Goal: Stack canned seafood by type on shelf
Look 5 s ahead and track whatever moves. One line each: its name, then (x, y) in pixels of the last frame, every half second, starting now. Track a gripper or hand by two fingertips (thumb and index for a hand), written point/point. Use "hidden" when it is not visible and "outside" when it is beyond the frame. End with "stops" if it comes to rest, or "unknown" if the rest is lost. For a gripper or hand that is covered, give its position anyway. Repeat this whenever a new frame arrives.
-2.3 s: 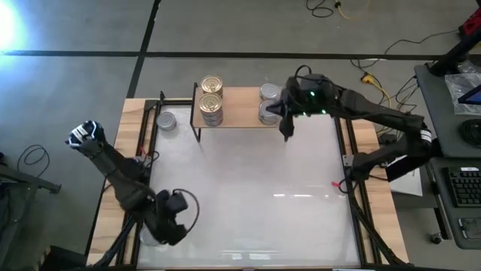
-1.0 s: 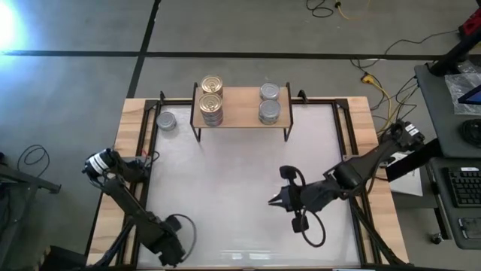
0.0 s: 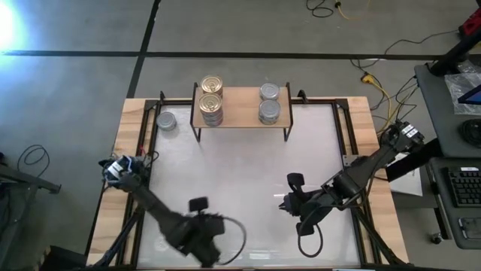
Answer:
short silver can: hidden (191, 224) (191, 224) (205, 221) (219, 217) (233, 215) (247, 213) stops
robot's left gripper: (214, 221)/(214, 223) (179, 228)/(182, 235) (174, 231)/(178, 241) (177, 230)/(179, 238) (200, 226)/(202, 234) (234, 216)/(235, 225) (240, 210)/(241, 222) (232, 212)/(236, 227) (240, 211)/(245, 224) (233, 206)/(236, 218) (221, 206)/(224, 218)
robot's right gripper: (280, 208)/(280, 208) (277, 208)/(277, 207) (279, 211)/(279, 211) (279, 211)/(279, 211) (278, 213)/(278, 213) (284, 214)/(284, 214) (281, 218)/(281, 218) (268, 214)/(268, 213) (261, 212)/(261, 212) (263, 223)/(263, 223) (281, 215)/(281, 214)

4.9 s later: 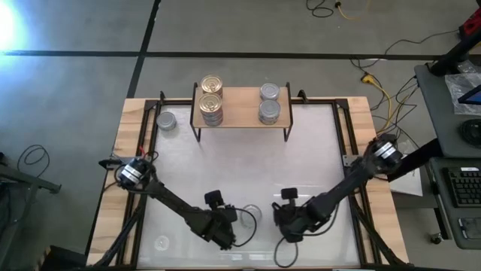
short silver can: (250, 215) (250, 215) (251, 215) (252, 215) (254, 213) (253, 215) (253, 212) (256, 204) (264, 172) (269, 129) (270, 109)
robot's left gripper: (223, 205)/(225, 217) (226, 210)/(229, 222) (231, 211)/(235, 223) (238, 207)/(243, 219) (240, 203)/(245, 215) (241, 203)/(246, 214) (241, 201)/(246, 213) (233, 192)/(237, 203) (237, 164)/(238, 177) (231, 106)/(234, 120) (247, 83)/(248, 98)
robot's right gripper: (279, 214)/(279, 214) (271, 226)/(270, 215) (267, 226)/(266, 205) (265, 223)/(262, 203) (263, 223)/(259, 203) (255, 226)/(253, 206) (254, 225)/(252, 206) (258, 222)/(255, 204) (265, 182)/(265, 163) (269, 126)/(272, 106) (270, 92)/(275, 76)

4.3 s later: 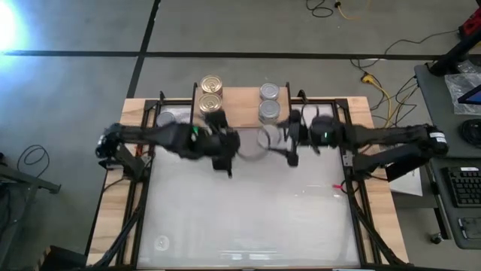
short silver can: (269, 137) (270, 117) (270, 96) (271, 85) (272, 85) stops
hand on the left: outside outside outside (232, 268)/(237, 256) (237, 264)/(244, 250) (242, 260)/(251, 243) (245, 257)/(255, 239) stops
robot's left gripper: (232, 130)/(234, 144) (244, 97)/(244, 112) (253, 73)/(255, 87) (263, 67)/(265, 80) (269, 72)/(270, 83) (270, 77)/(272, 88) (272, 75)/(274, 86) (275, 74)/(277, 85) (273, 75)/(276, 85) (273, 76)/(275, 87) (271, 79)/(274, 90)
robot's right gripper: (268, 149)/(270, 130) (269, 100)/(273, 83) (271, 88)/(274, 74) (270, 91)/(272, 76) (268, 94)/(270, 80) (269, 95)/(271, 80) (271, 93)/(273, 79) (271, 96)/(273, 82) (269, 98)/(271, 84) stops

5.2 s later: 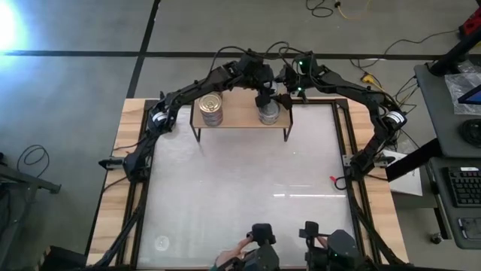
hand on the left: (243, 256)/(252, 239) (244, 256)/(252, 238) (245, 256)/(253, 238) (245, 256)/(253, 238) (240, 259)/(248, 243) (225, 269)/(226, 260) outside outside outside outside outside
hand on the right: (322, 254)/(317, 237) (324, 254)/(320, 238) (327, 255)/(323, 240) (329, 256)/(326, 241) (340, 260)/(338, 246) (358, 269)/(356, 259) outside outside outside outside outside
robot's left gripper: (270, 79)/(273, 89) (270, 79)/(272, 89) (269, 79)/(272, 89) (271, 77)/(273, 88) (270, 75)/(273, 86) (246, 71)/(249, 83) (206, 99)/(209, 110) (166, 102)/(177, 107) (162, 111)/(172, 106) (163, 122)/(167, 113) (161, 122)/(163, 113)
robot's right gripper: (268, 97)/(269, 82) (269, 97)/(271, 82) (272, 98)/(273, 82) (276, 96)/(277, 80) (279, 88)/(281, 70) (286, 84)/(289, 65) (286, 98)/(288, 78) (280, 113)/(279, 92) (275, 133)/(270, 111) (275, 162)/(268, 140) (277, 187)/(271, 163)

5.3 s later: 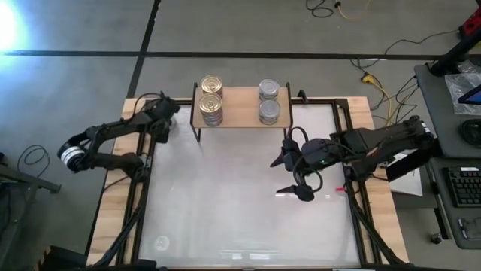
short silver can: (167, 121) (174, 130) hidden (191, 178) (191, 178) (191, 178) (191, 178) (191, 178) (192, 179) (202, 182) (215, 187)
robot's left gripper: (166, 123)/(168, 113) (174, 135)/(178, 126) (183, 157)/(189, 148) (191, 180)/(200, 179) (212, 202)/(219, 211) (212, 194)/(215, 205) (176, 170)/(183, 178) (160, 162)/(167, 165) (173, 171)/(176, 172) (190, 177)/(190, 177) (224, 183)/(224, 183)
robot's right gripper: (277, 191)/(270, 167) (278, 197)/(272, 174) (285, 218)/(279, 194) (291, 253)/(282, 228) (287, 249)/(280, 223) (289, 247)/(281, 221) (291, 245)/(284, 219) (284, 236)/(279, 210) stops

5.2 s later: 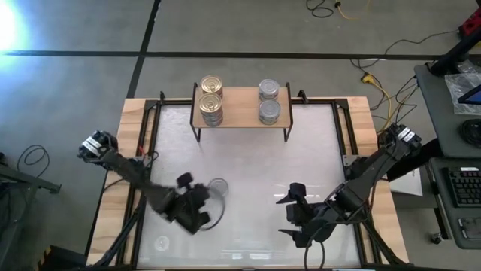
robot's left gripper: (210, 193)/(210, 193) (194, 194)/(194, 194) (189, 189)/(191, 192) (188, 191)/(189, 194) (193, 190)/(195, 193) (204, 191)/(205, 195) (203, 188)/(204, 191) (207, 178)/(208, 182) (214, 180)/(215, 183) (215, 181)/(216, 184) (210, 184)/(211, 187)
robot's right gripper: (280, 230)/(277, 205) (255, 209)/(256, 186) (239, 201)/(242, 181) (232, 195)/(236, 175) (233, 195)/(238, 177) (227, 203)/(230, 186) (224, 201)/(228, 183) (218, 199)/(223, 181) stops

